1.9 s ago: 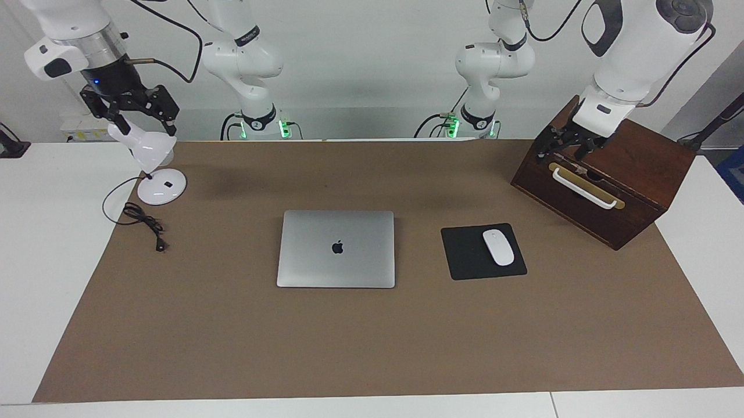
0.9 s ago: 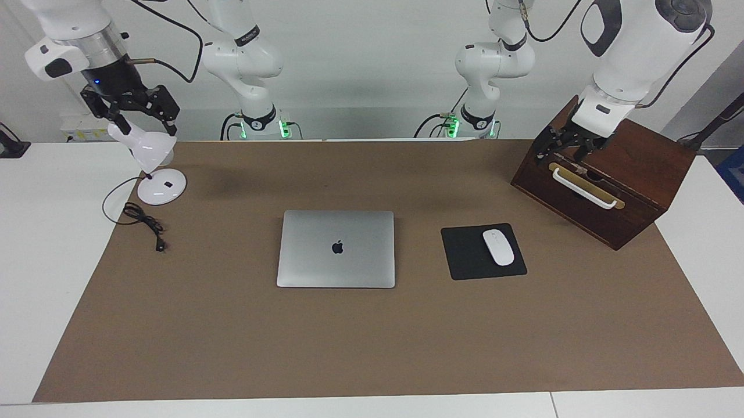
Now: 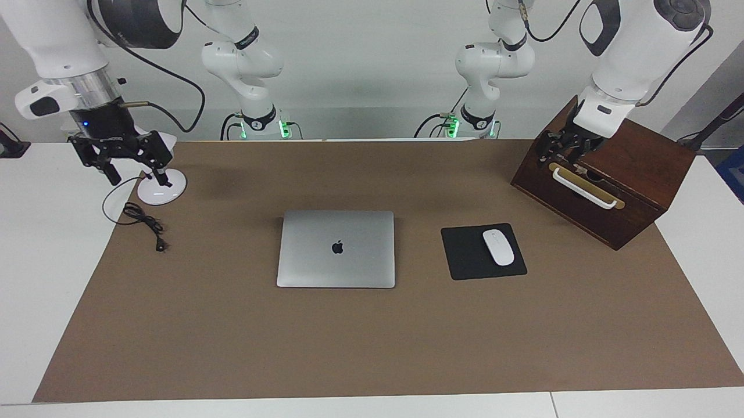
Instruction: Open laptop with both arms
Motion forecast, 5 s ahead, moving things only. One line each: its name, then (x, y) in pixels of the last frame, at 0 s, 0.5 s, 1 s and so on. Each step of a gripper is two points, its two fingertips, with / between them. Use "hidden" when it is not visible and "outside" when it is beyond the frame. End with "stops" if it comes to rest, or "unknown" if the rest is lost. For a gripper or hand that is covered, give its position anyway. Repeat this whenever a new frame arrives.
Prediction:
robot's left gripper: (541, 165)/(570, 161) (537, 164)/(537, 164) (505, 177)/(506, 177) (477, 194)/(477, 193) (459, 201)/(459, 200) (442, 212)/(442, 211) (423, 224)/(422, 224) (410, 229)/(410, 229) (403, 228)/(403, 228) (395, 227)/(395, 227) (389, 225)/(389, 225)
robot's right gripper: (119, 183)/(162, 183) (147, 219)/(182, 217) (195, 234)/(218, 230) (252, 222)/(266, 217) (289, 206)/(294, 205) (320, 196)/(324, 198) (327, 200)/(331, 206) stops

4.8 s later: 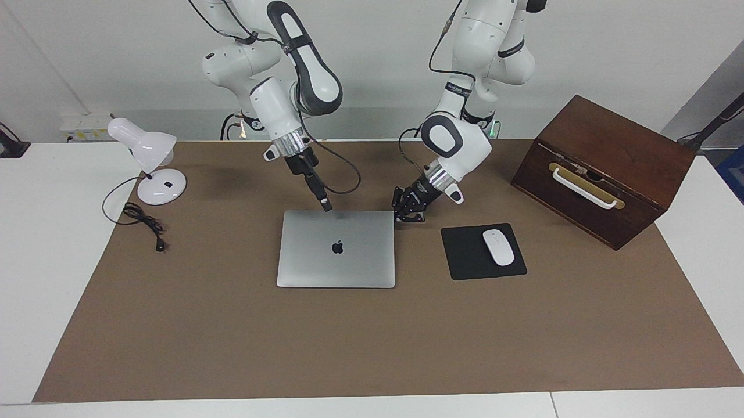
robot's right gripper: (324, 202)/(329, 210) (324, 202)/(329, 210) (324, 204)/(329, 213) (322, 209)/(327, 219) (322, 217)/(326, 227) (324, 217)/(328, 227) (328, 219)/(331, 228) (324, 225)/(327, 233) (319, 234)/(321, 240) (311, 244)/(310, 250) (303, 252)/(301, 257)

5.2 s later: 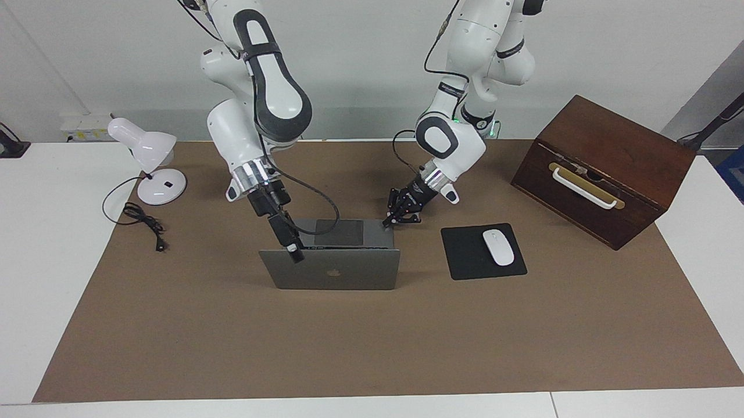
robot's left gripper: (386, 227)/(385, 226) (386, 227)/(385, 227) (386, 227)/(385, 227) (386, 227)/(385, 227) (385, 227)/(385, 227) (388, 234)/(388, 233) (410, 239)/(410, 239) (454, 257)/(454, 257) (493, 271)/(493, 271) (513, 280)/(513, 280) (537, 286)/(537, 286)
robot's right gripper: (302, 255)/(300, 261) (299, 265)/(296, 272) (294, 272)/(292, 279) (297, 271)/(293, 278) (305, 246)/(298, 249) (297, 235)/(296, 233) (241, 236)/(252, 236) (200, 216)/(224, 217) (164, 183)/(200, 185) (146, 163)/(188, 165) (144, 148)/(187, 149)

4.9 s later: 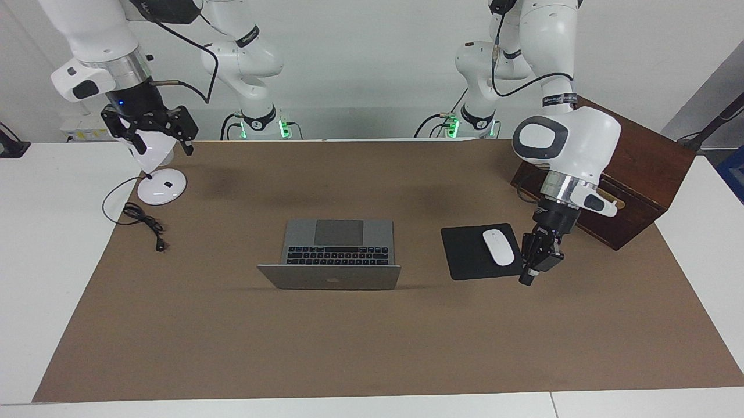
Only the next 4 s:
robot's left gripper: (527, 283)/(527, 283) (538, 285)/(538, 285) (548, 245)/(548, 245) (552, 187)/(553, 187) (547, 165)/(553, 162) (536, 168)/(563, 156) (540, 166)/(573, 160) (548, 171)/(584, 166) (541, 174)/(576, 169)

